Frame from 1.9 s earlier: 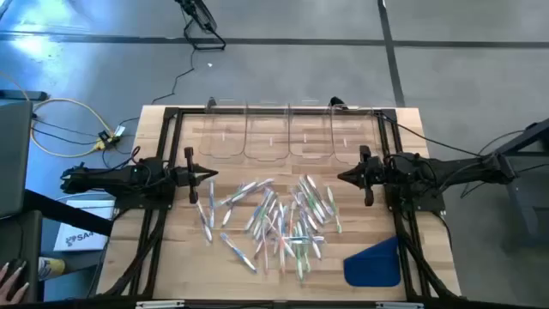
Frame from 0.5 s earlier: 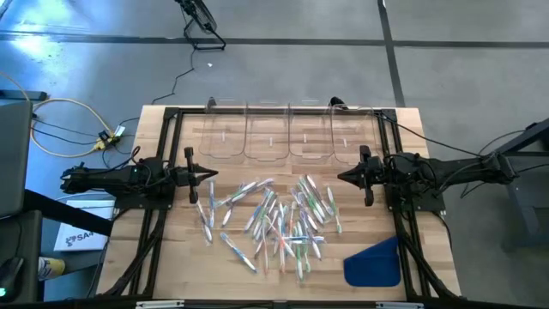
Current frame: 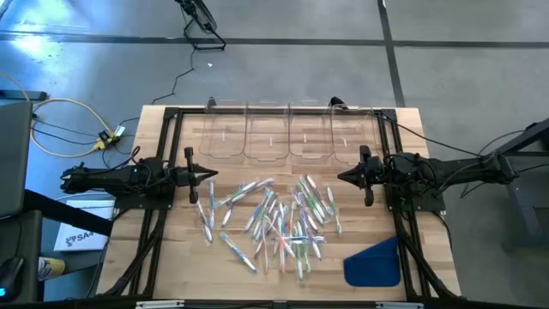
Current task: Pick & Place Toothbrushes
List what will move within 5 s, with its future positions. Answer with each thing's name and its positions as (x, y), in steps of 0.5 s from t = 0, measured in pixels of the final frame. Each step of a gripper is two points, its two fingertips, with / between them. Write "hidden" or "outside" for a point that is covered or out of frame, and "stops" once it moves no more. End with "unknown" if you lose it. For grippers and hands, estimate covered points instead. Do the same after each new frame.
robot's right gripper: (337, 176)/(337, 176) (337, 175)/(337, 175) (337, 175)/(337, 175) (338, 177)/(337, 177) (339, 184)/(339, 184) (338, 185)/(338, 185) (334, 191)/(334, 191) (334, 182)/(334, 182) (331, 158)/(331, 158) (345, 184)/(345, 184) (345, 209)/(345, 209)

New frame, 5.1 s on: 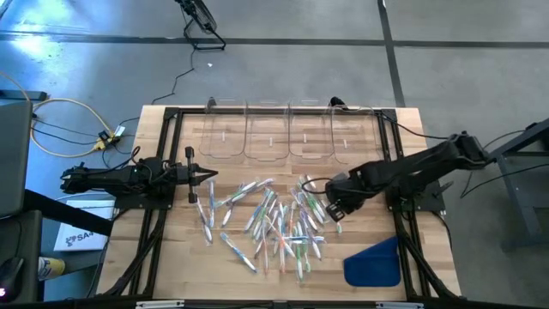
green and white toothbrush: (335, 209) (335, 209) (335, 209) (335, 209) (335, 209) (335, 209) (335, 209) (335, 209) (335, 209) (331, 210) (329, 200)
robot's right gripper: (344, 210)/(344, 210) (343, 210)/(345, 209) (342, 215)/(348, 209) (356, 218)/(360, 213) (345, 197)/(348, 194) (344, 198)/(351, 194) (337, 209)/(346, 204) (335, 217)/(343, 211) (333, 226)/(342, 220) (338, 224)/(342, 222) (345, 217)/(345, 216)

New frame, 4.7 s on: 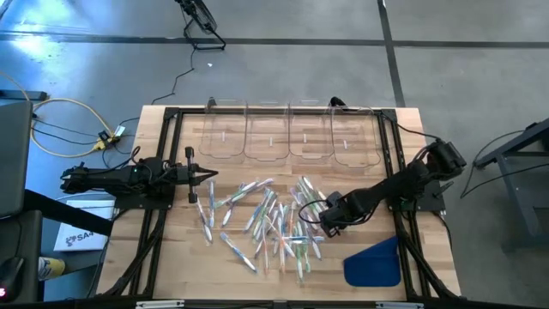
green and white toothbrush: (329, 211) (329, 192) (328, 173) (327, 160) (325, 155) (323, 151) (323, 150) (315, 151) (301, 152) (292, 156) (288, 161)
robot's left gripper: (219, 174)/(219, 174) (219, 174)/(219, 174) (218, 173)/(218, 173) (218, 173)/(218, 173) (218, 173)/(218, 173) (217, 165)/(218, 168) (215, 159)/(218, 170) (213, 158)/(216, 169) (219, 158)/(222, 170) (240, 160)/(241, 173) (276, 163)/(276, 177)
robot's right gripper: (340, 222)/(341, 222) (346, 211)/(346, 211) (337, 186)/(337, 186) (330, 175)/(330, 175) (327, 170)/(327, 169) (327, 167)/(327, 167) (324, 166)/(324, 166) (323, 164)/(323, 163) (305, 169)/(305, 169) (291, 173)/(291, 173) (288, 179)/(288, 179)

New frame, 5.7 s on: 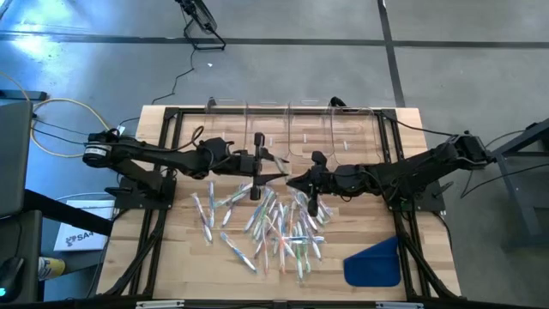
green and white toothbrush: (282, 169) (281, 173) (278, 167) (266, 152) (246, 129) (228, 114) (228, 118) (225, 133) stops
robot's left gripper: (290, 164)/(289, 174) (290, 172)/(289, 175) (287, 170)/(287, 173) (277, 151)/(277, 155) (256, 126)/(256, 129) (232, 106)/(233, 108) (234, 119)/(235, 121) (231, 126)/(232, 127) (231, 124)/(232, 127) (230, 121)/(234, 128) (240, 109)/(242, 116)
robot's right gripper: (287, 183)/(288, 182) (288, 181)/(288, 181) (289, 186)/(291, 175) (311, 188)/(312, 181) (321, 189)/(321, 189) (326, 190)/(326, 189) stops

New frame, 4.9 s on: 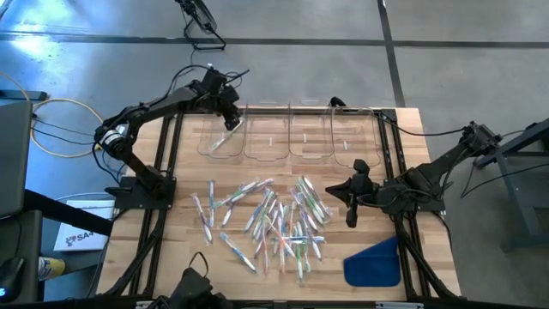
robot's left gripper: (237, 109)/(240, 116) (249, 111)/(250, 119) (249, 111)/(251, 119) (256, 116)/(257, 126) (226, 151)/(226, 162) (221, 165)/(221, 176) (230, 181)/(229, 192) stops
robot's right gripper: (326, 190)/(326, 190) (326, 190)/(326, 189) (326, 189)/(326, 189) (325, 189)/(325, 189) (326, 186)/(326, 186) (326, 181)/(326, 181) (320, 178)/(320, 178) (329, 168)/(329, 168) (339, 180)/(339, 180) (335, 192)/(337, 190) (332, 201)/(339, 194)

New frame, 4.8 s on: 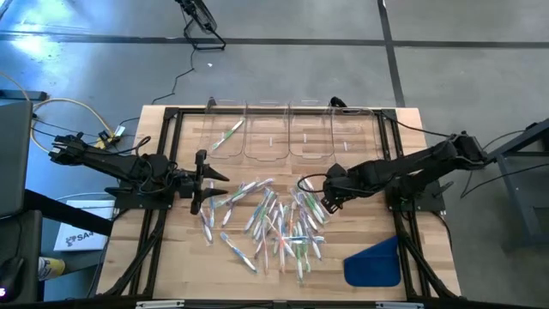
purple and white toothbrush: (318, 197) (318, 197) (318, 197) (318, 197) (318, 197) (318, 197) (318, 196) (318, 194) (317, 185) (318, 161) (344, 134)
robot's right gripper: (332, 196)/(338, 189) (331, 207)/(337, 201) (330, 210)/(335, 204) (326, 212)/(332, 207) (326, 213)/(331, 208) (326, 215)/(331, 210) (329, 212)/(330, 211) (329, 211)/(330, 211) (326, 203)/(326, 203) (326, 186)/(326, 186) (339, 158)/(340, 158)

